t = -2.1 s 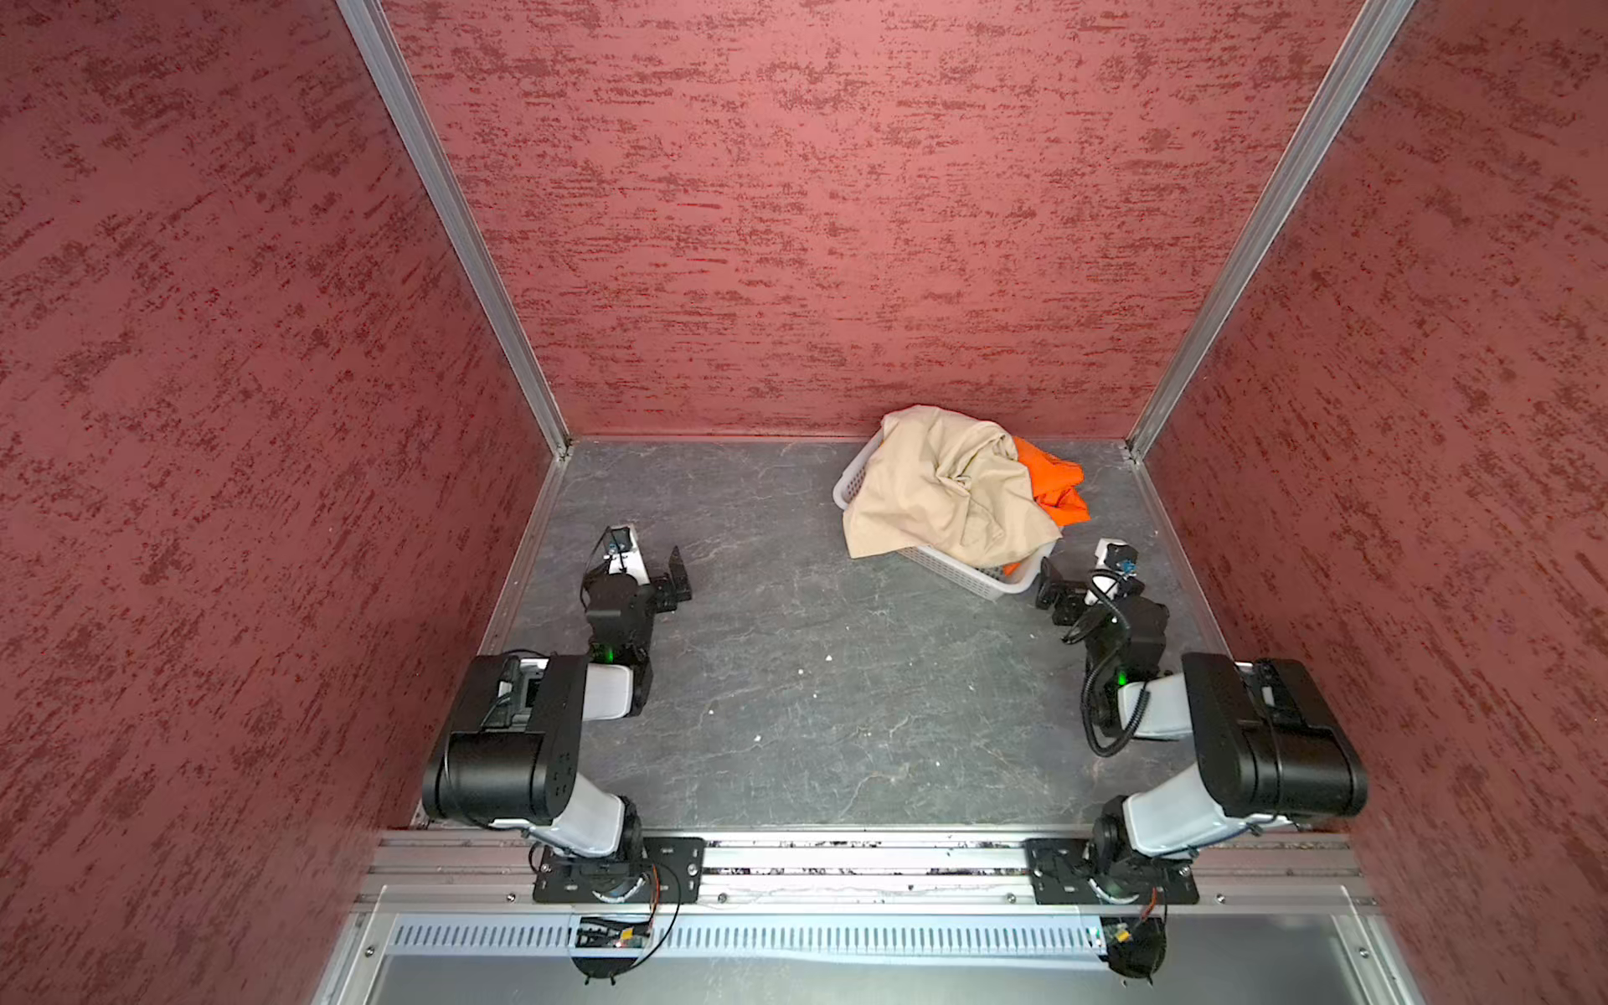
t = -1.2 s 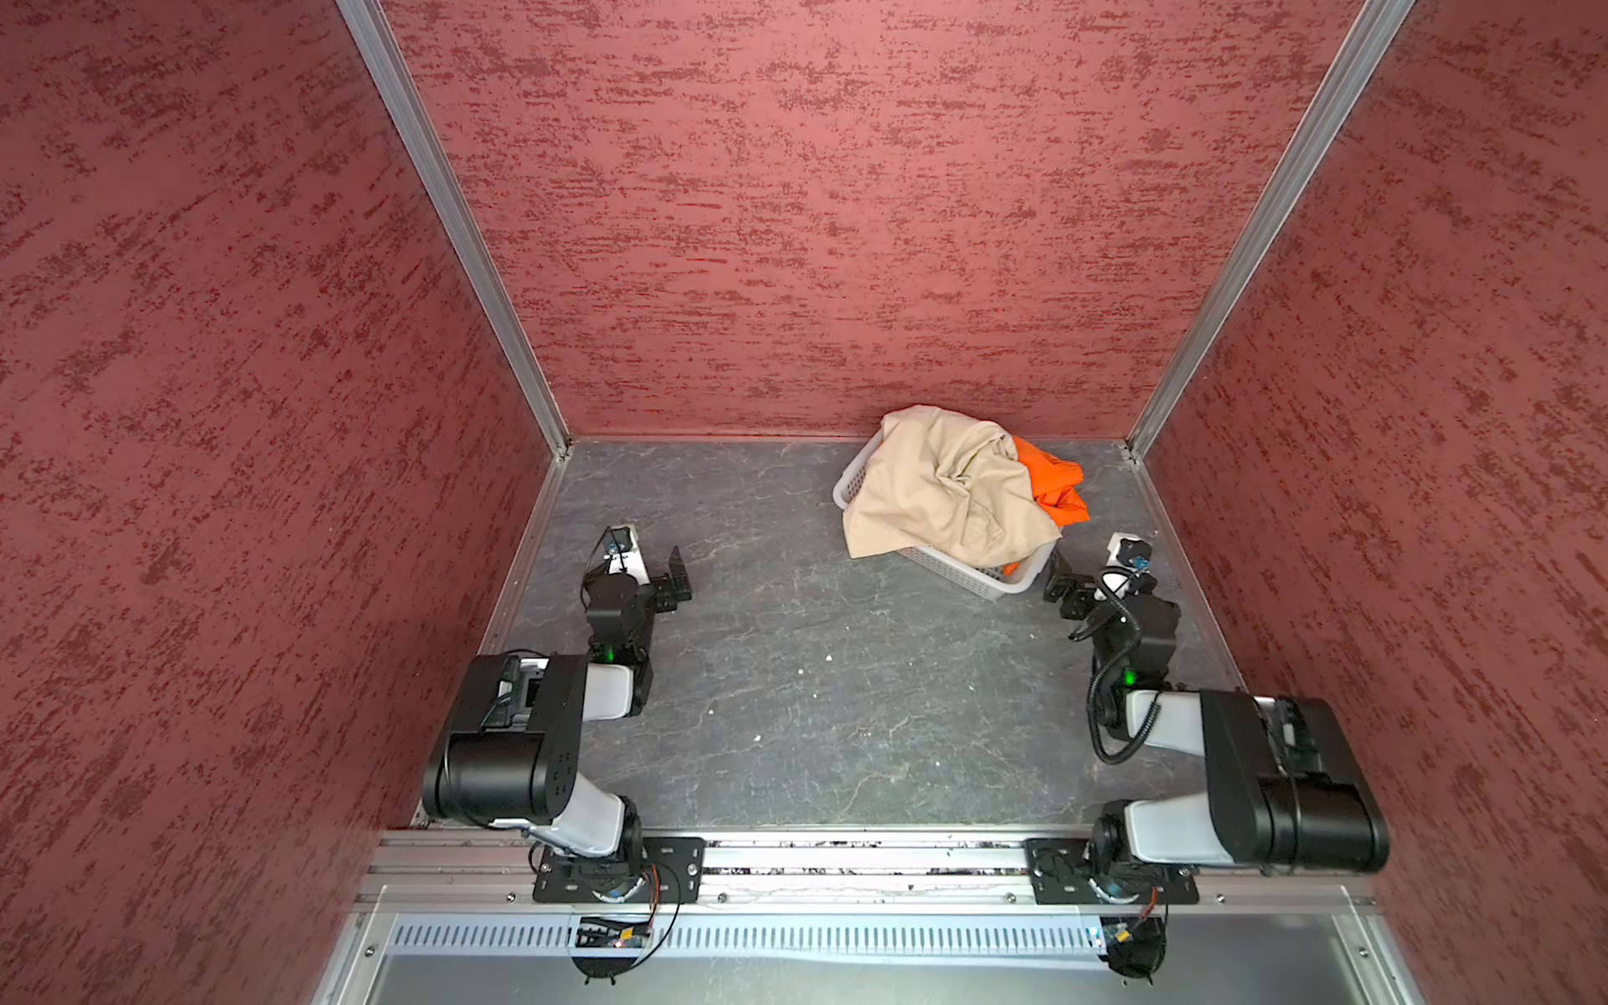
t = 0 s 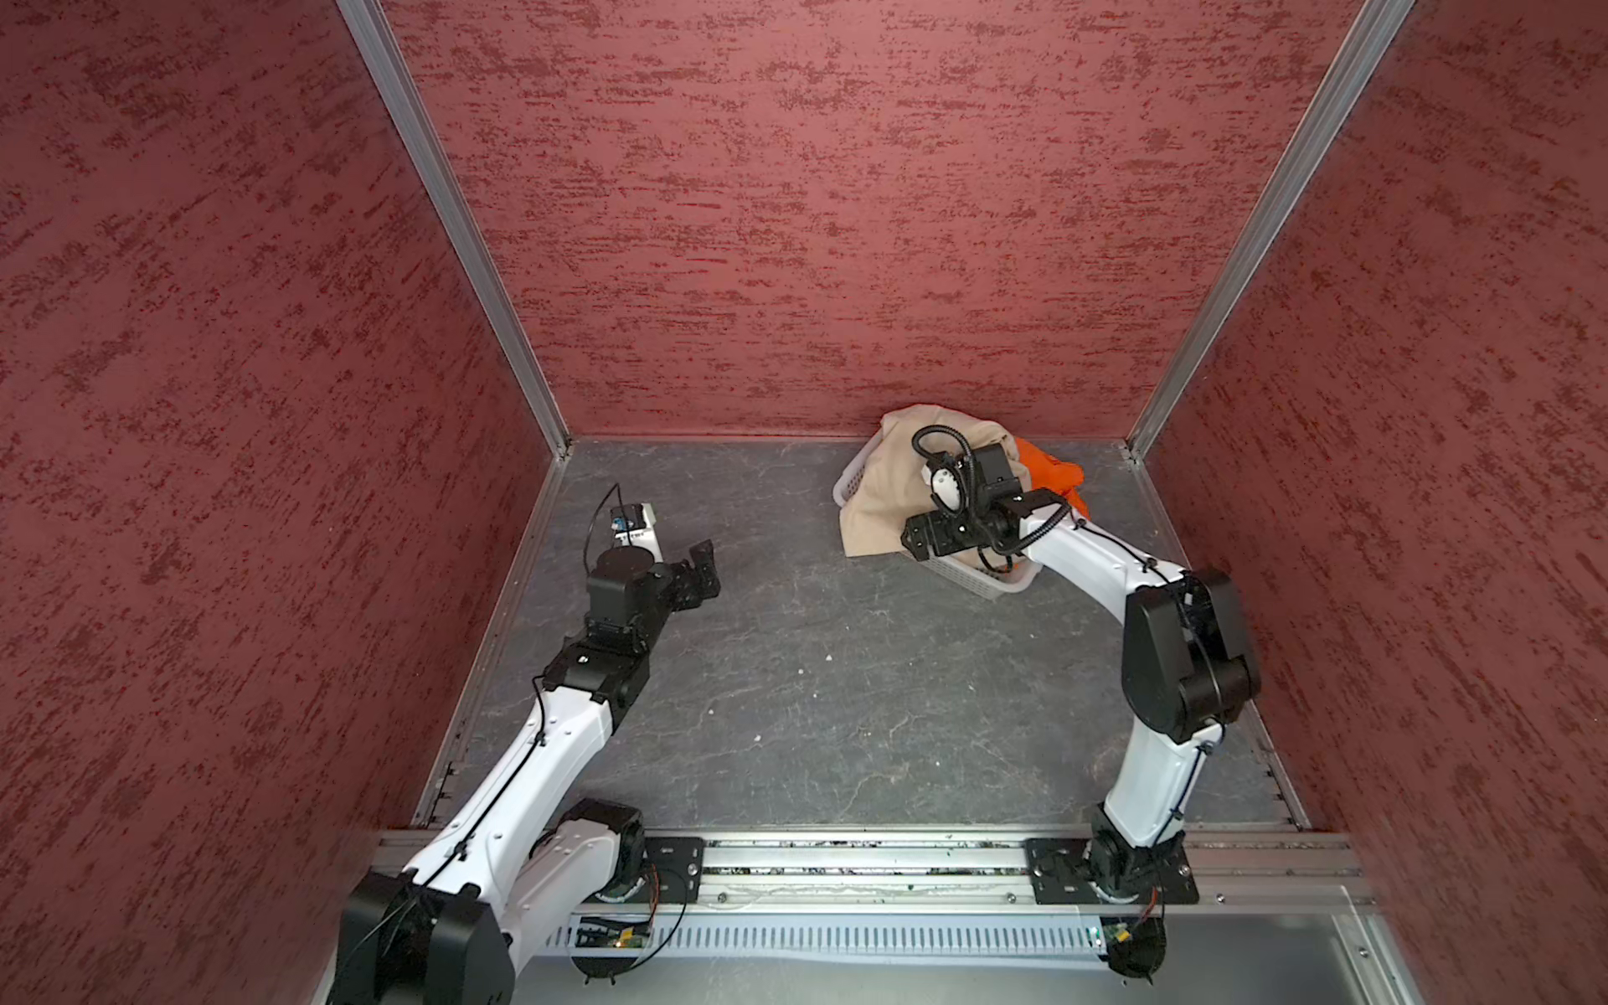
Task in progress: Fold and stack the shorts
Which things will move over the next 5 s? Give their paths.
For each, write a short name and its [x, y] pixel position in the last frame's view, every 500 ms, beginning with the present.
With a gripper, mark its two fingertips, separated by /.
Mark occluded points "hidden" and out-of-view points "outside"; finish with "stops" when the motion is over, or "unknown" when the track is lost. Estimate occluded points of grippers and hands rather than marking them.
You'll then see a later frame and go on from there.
beige shorts: [945, 487] [947, 483] [1010, 472] [1040, 477] [1056, 485] [1058, 484] [1066, 464] [1071, 418] [926, 498] [781, 578] [777, 578]
white laundry basket: [950, 510] [952, 508] [1018, 508] [1049, 505] [1065, 502] stops
orange garment: [1005, 492] [1009, 492] [1077, 501] [1098, 504] stops
robot's left gripper: [650, 556]/[710, 545] [652, 562]/[712, 550] [652, 566]/[712, 553] [657, 564]/[715, 552] [687, 564]/[745, 557] [703, 556]/[760, 551] [700, 540]/[760, 537] [689, 529]/[752, 526] [652, 530]/[720, 523] [640, 578]/[705, 564] [718, 611]/[764, 600]
robot's right gripper: [908, 540]/[955, 527] [907, 550]/[952, 547] [945, 524]/[978, 538] [986, 507]/[1025, 531] [1110, 454]/[1169, 480] [1109, 459]/[1140, 472] [1141, 411]/[1142, 412] [1124, 282]/[1125, 282] [949, 300]/[952, 300] [903, 485]/[939, 479] [855, 626]/[889, 619]

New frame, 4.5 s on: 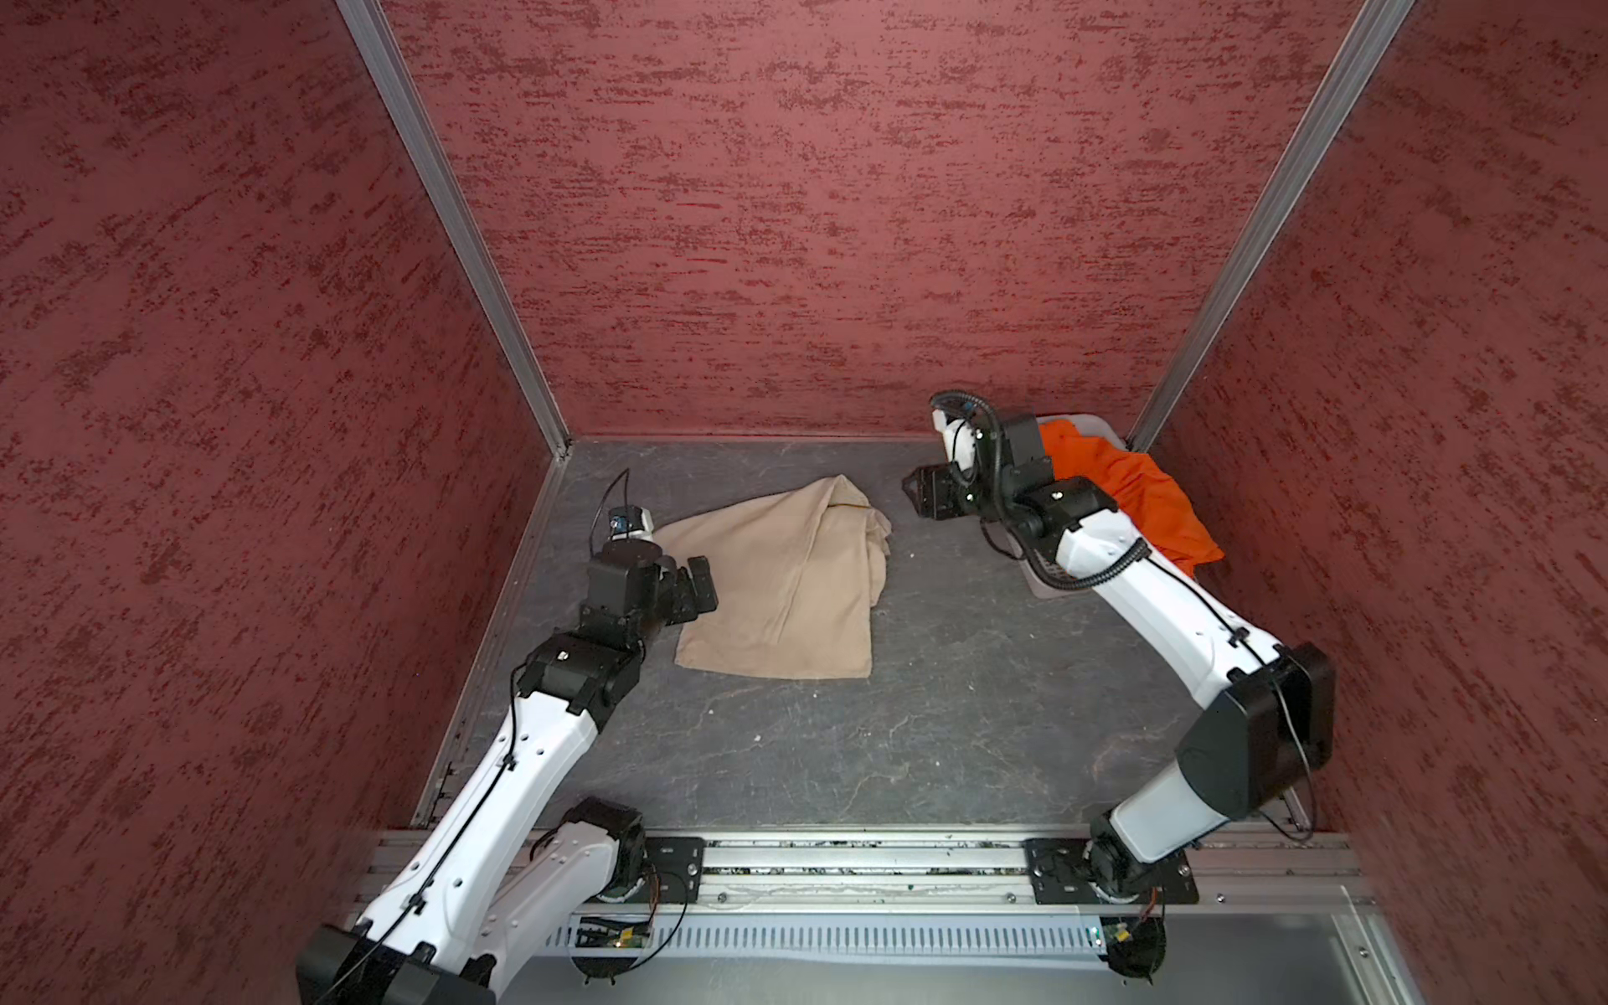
beige shorts: [781, 578] [777, 578] [772, 578] [778, 577] [802, 571] [820, 540] [828, 485] [787, 486] [793, 566] stops
robot's left gripper: [640, 578]/[705, 564] [718, 611]/[764, 600] [762, 600]/[801, 599] [759, 589]/[761, 589] [694, 492]/[695, 492] [648, 473]/[649, 473] [654, 361]/[655, 361] [635, 496]/[636, 496] [625, 574]/[648, 558] [638, 569]/[671, 552] [718, 561]/[745, 550]
robot's right gripper: [903, 485]/[939, 479] [855, 626]/[889, 619] [856, 627]/[881, 627] [861, 624]/[861, 624] [920, 482]/[920, 482] [988, 396]/[988, 396] [955, 287]/[955, 287] [975, 472]/[975, 472] [949, 578]/[972, 587] [950, 605]/[979, 607] [907, 641]/[914, 642]

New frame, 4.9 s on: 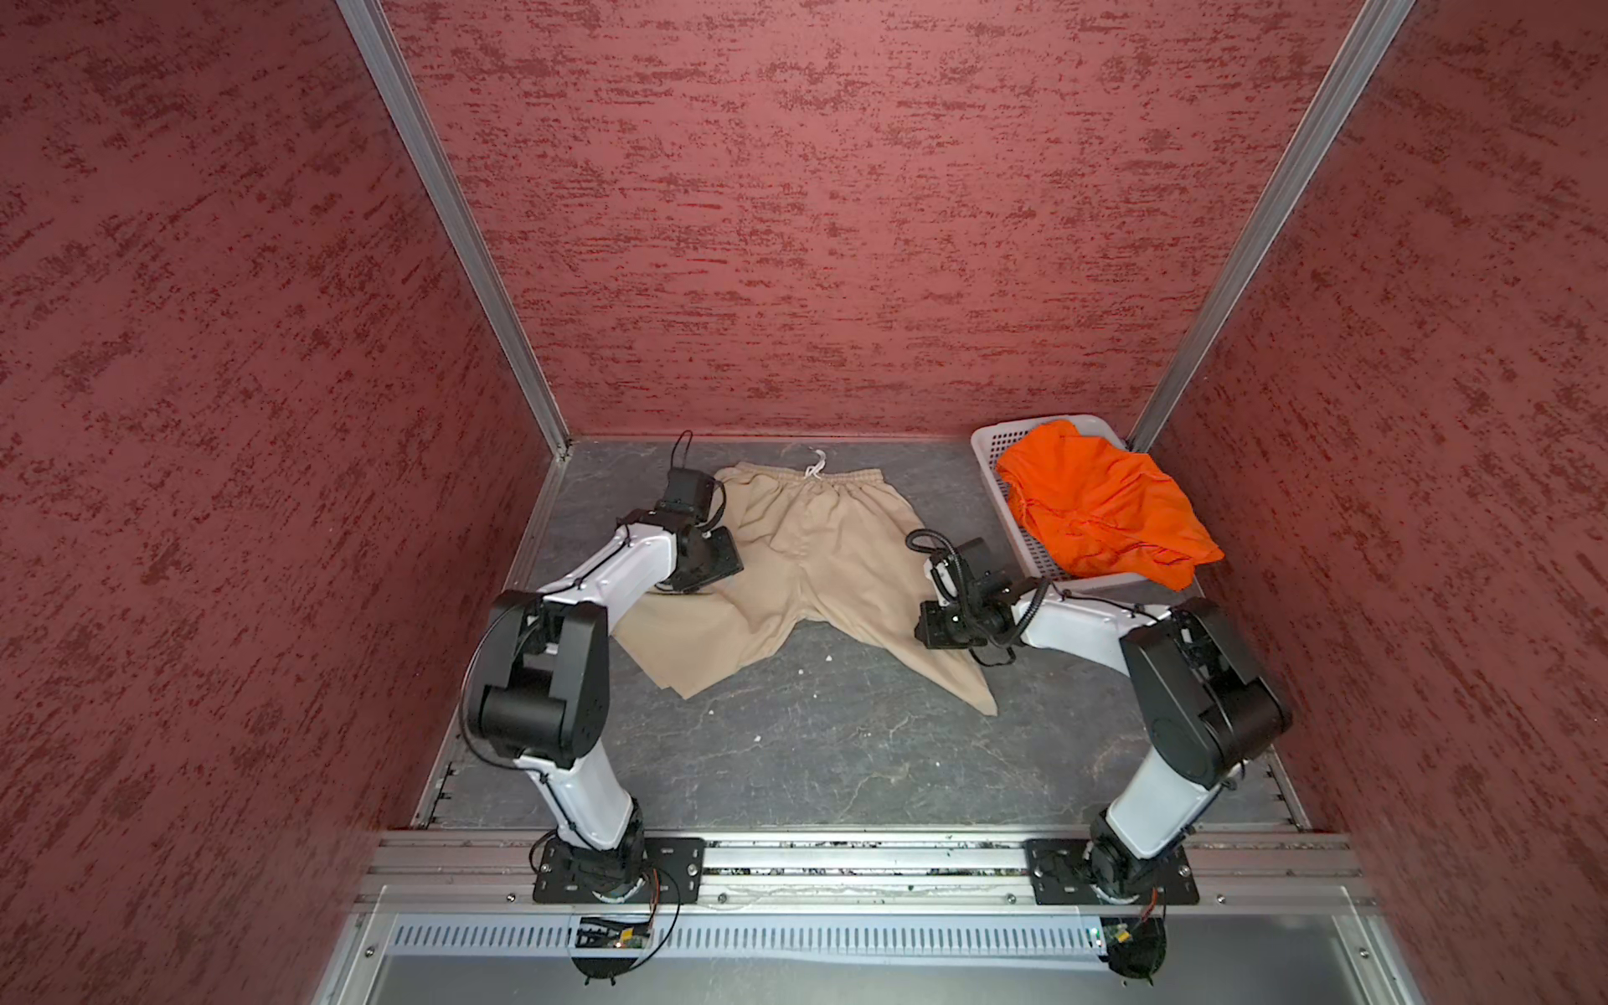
beige shorts: [794, 570] [799, 578] [805, 586] [809, 593] [809, 588] [809, 575] [813, 571] [814, 570] [806, 572] [796, 569] [856, 550]
robot's left gripper: [708, 575]/[736, 563] [773, 529]/[797, 521] [812, 534]/[839, 529] [790, 590]/[816, 586] [811, 556]/[834, 553] [856, 561]/[882, 572] [894, 656]/[915, 678] [907, 673]/[908, 674] [909, 656]/[910, 657] [883, 634]/[901, 651] [799, 609]/[831, 624]
robot's right gripper: [915, 634]/[924, 635] [827, 696]/[834, 694] [833, 633]/[856, 631] [898, 629]/[913, 631] [850, 674]/[864, 675] [915, 580]/[934, 587] [954, 643]/[973, 661] [946, 655]/[961, 680] [924, 629]/[934, 654] [915, 587]/[915, 589] [922, 456]/[923, 457]

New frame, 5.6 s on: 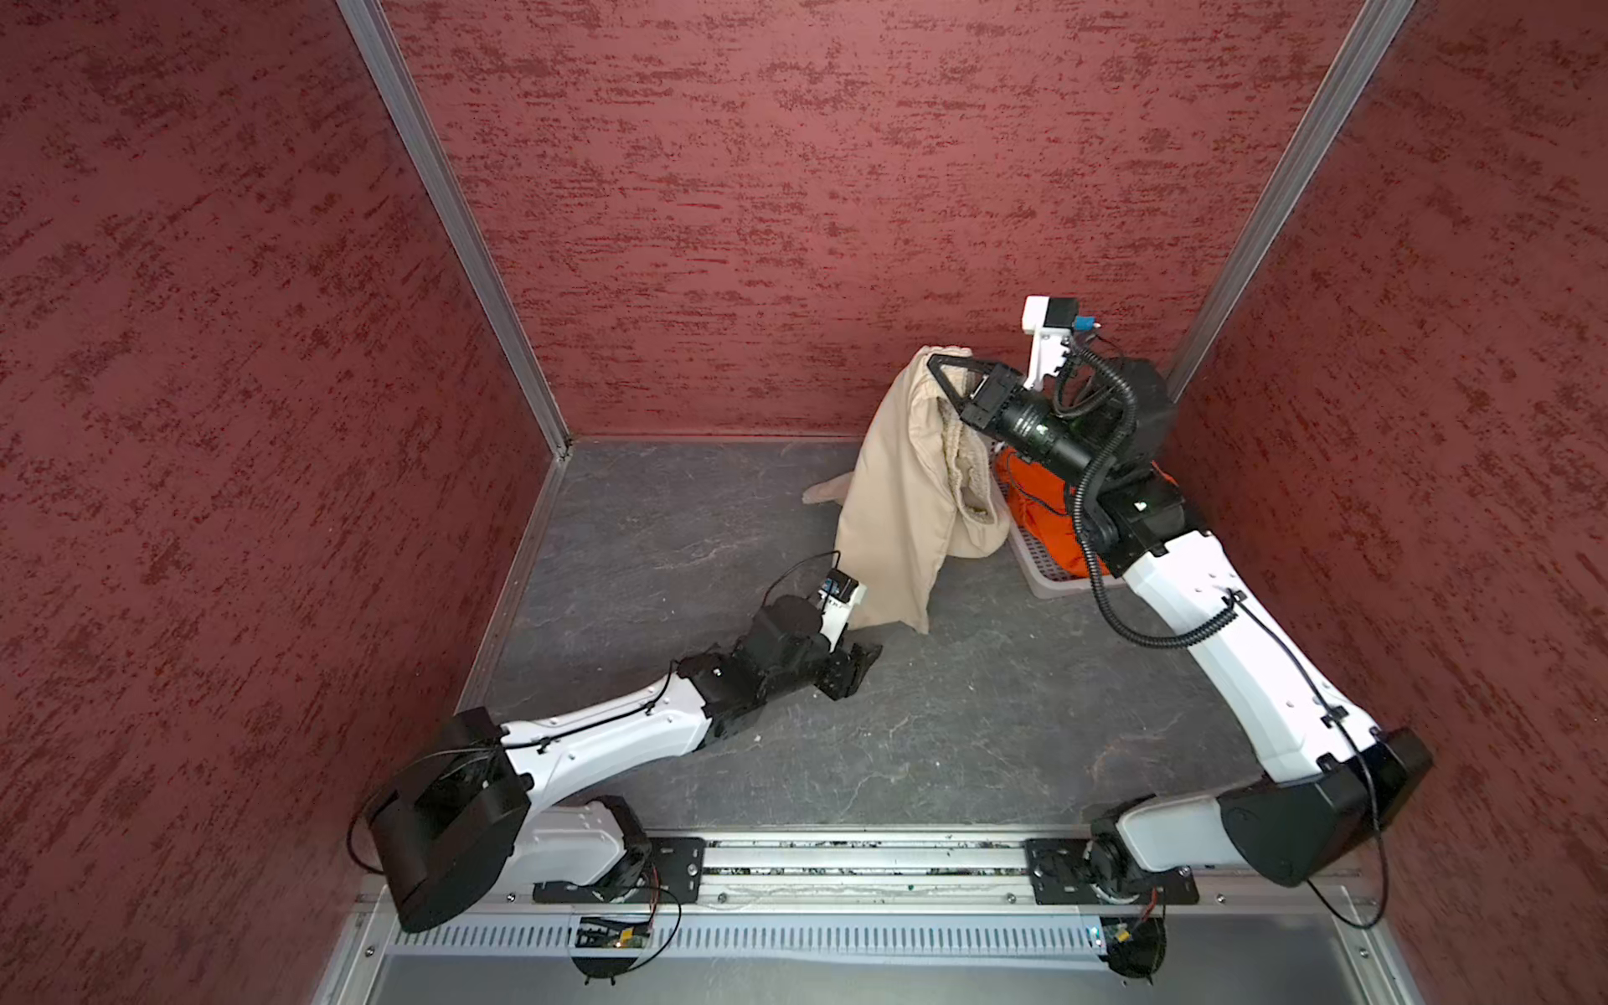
beige shorts: [917, 485] [905, 489] [900, 490] [900, 488] [907, 486] [939, 485] [941, 502] [895, 514] [791, 464] [822, 523] [829, 545]
robot's left gripper: [849, 629]/[880, 651] [842, 628]/[878, 645] [827, 615]/[862, 630] [837, 624]/[870, 641] [855, 616]/[856, 617] [773, 572]/[774, 573] [661, 526]/[662, 527] [616, 439]/[618, 440] [595, 340]/[596, 341] [674, 587]/[675, 588] [645, 593]/[646, 594]
robot's right gripper: [937, 357]/[938, 358] [943, 375]/[945, 376] [939, 371]/[941, 372] [937, 368]/[938, 369] [938, 363]/[939, 365] [1030, 356]/[1031, 357] [1069, 402]/[1070, 403] [1007, 353]/[1008, 354] [902, 331]/[904, 332] [936, 559]/[938, 560] [964, 499]/[965, 500]

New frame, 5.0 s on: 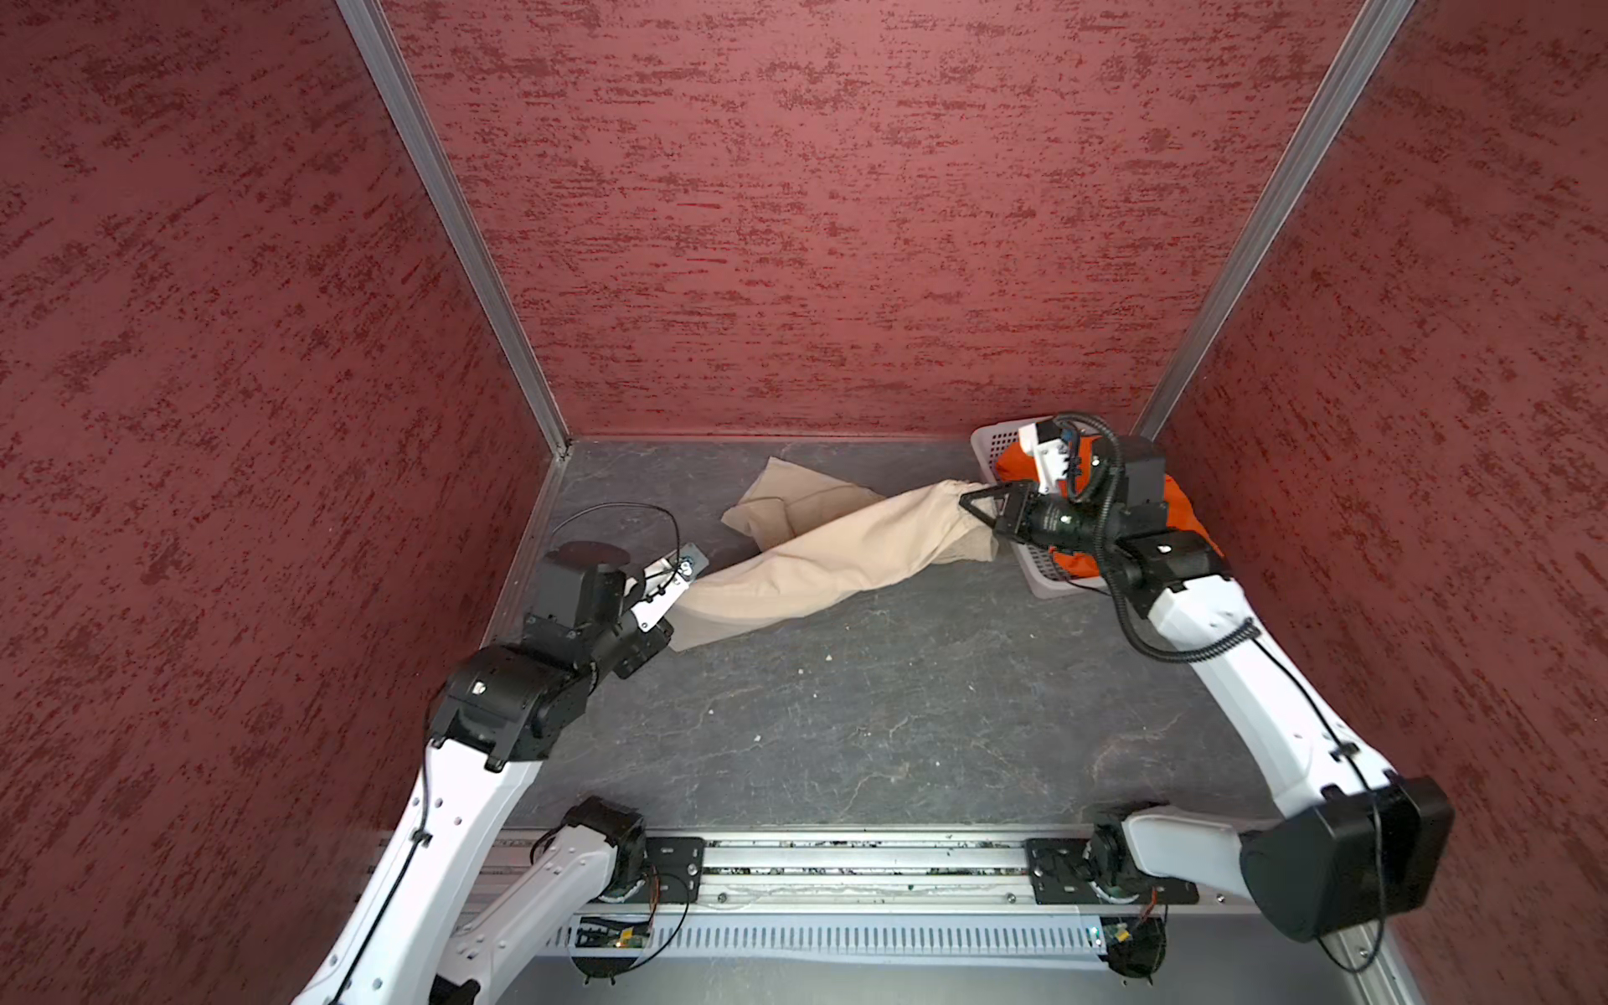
beige shorts: [829, 545] [886, 522] [858, 483] [792, 452] [814, 541] [816, 583] [814, 595] [806, 600] [819, 611] stops
robot's left gripper: [645, 593]/[646, 594] [575, 506]/[577, 507] [612, 367]/[613, 367] [580, 382]/[582, 383] [675, 645]/[675, 647] [669, 713]/[669, 763] [687, 606]/[716, 636] [705, 624]/[722, 619] [687, 624]/[709, 610] [667, 614]/[686, 597] [670, 623]/[687, 606]
robot's right gripper: [964, 499]/[966, 500] [1059, 389]/[1061, 389] [934, 313]/[936, 313] [945, 352]/[946, 352] [932, 592]/[933, 593] [953, 638]/[967, 649] [912, 609]/[925, 611] [894, 676]/[898, 676] [930, 706]/[945, 707] [871, 637]/[883, 638] [907, 697]/[921, 697]

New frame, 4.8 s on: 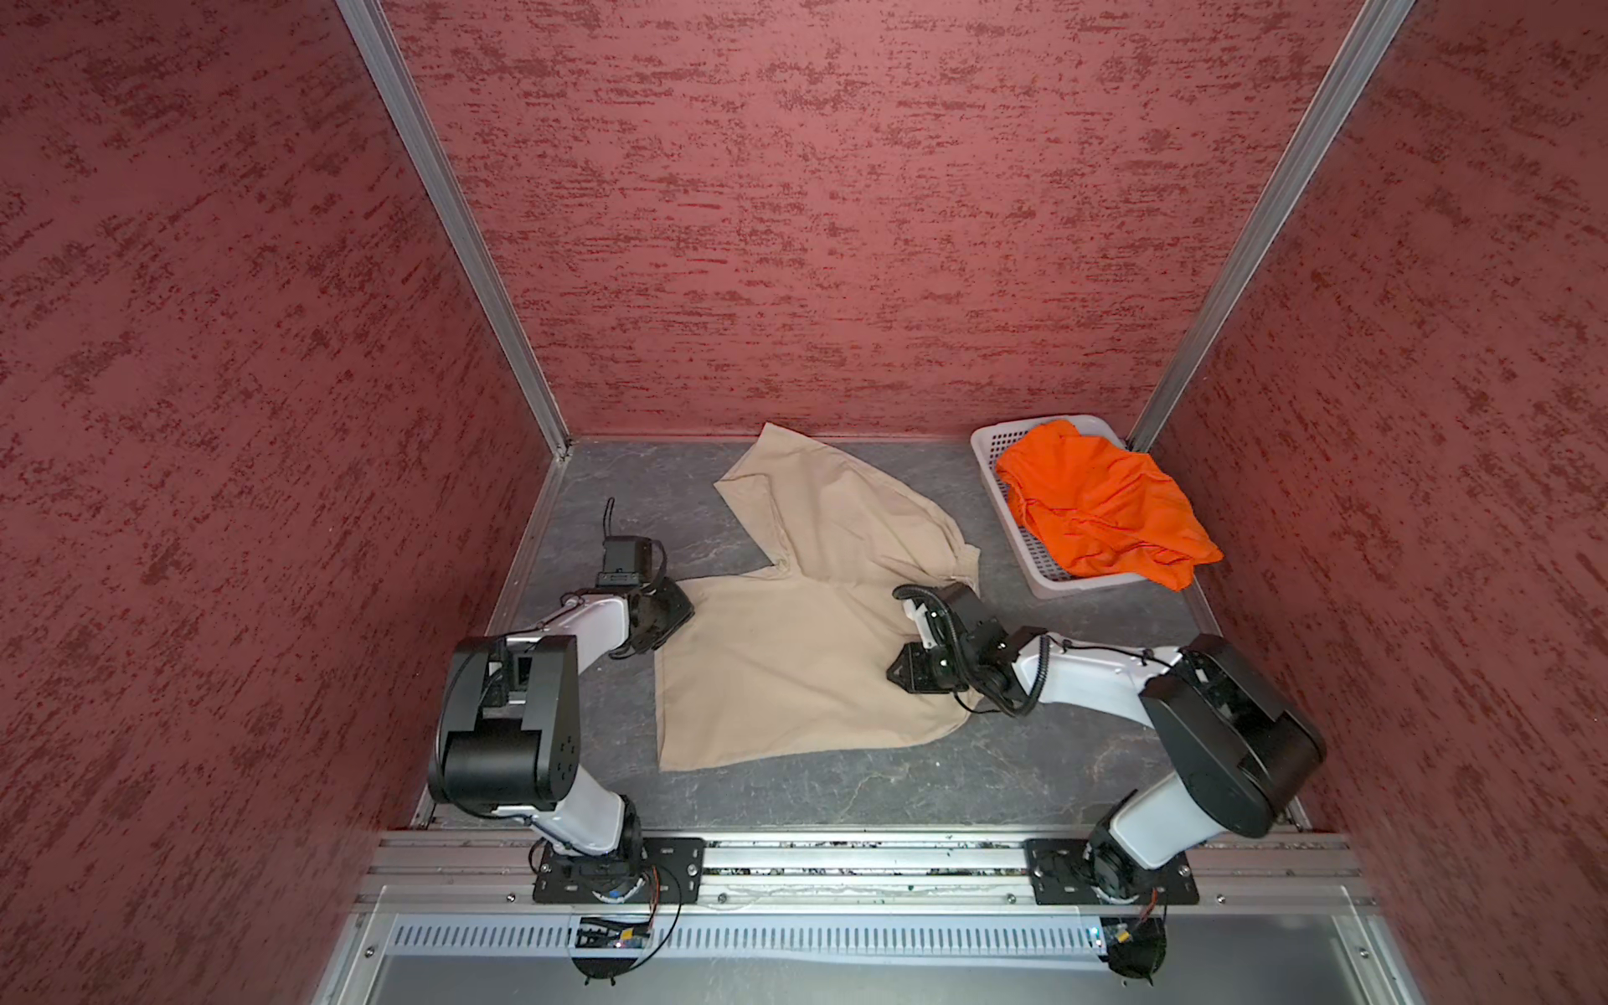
robot's left gripper: [672, 625]/[688, 610] [660, 594]/[680, 575] [660, 583]/[681, 565] [663, 575]/[685, 557] [656, 556]/[680, 539] [665, 543]/[690, 527] [714, 557]/[736, 543] [691, 563]/[709, 548] [705, 535]/[728, 519] [684, 661]/[701, 643] [681, 622]/[691, 607]
robot's right gripper: [889, 677]/[900, 678] [860, 605]/[885, 605] [772, 515]/[799, 512] [761, 517]/[788, 517] [731, 532]/[749, 529] [717, 567]/[736, 560] [839, 515]/[861, 522] [870, 489]/[894, 498] [882, 488]/[904, 493] [896, 622]/[917, 626] [916, 605]/[938, 615]

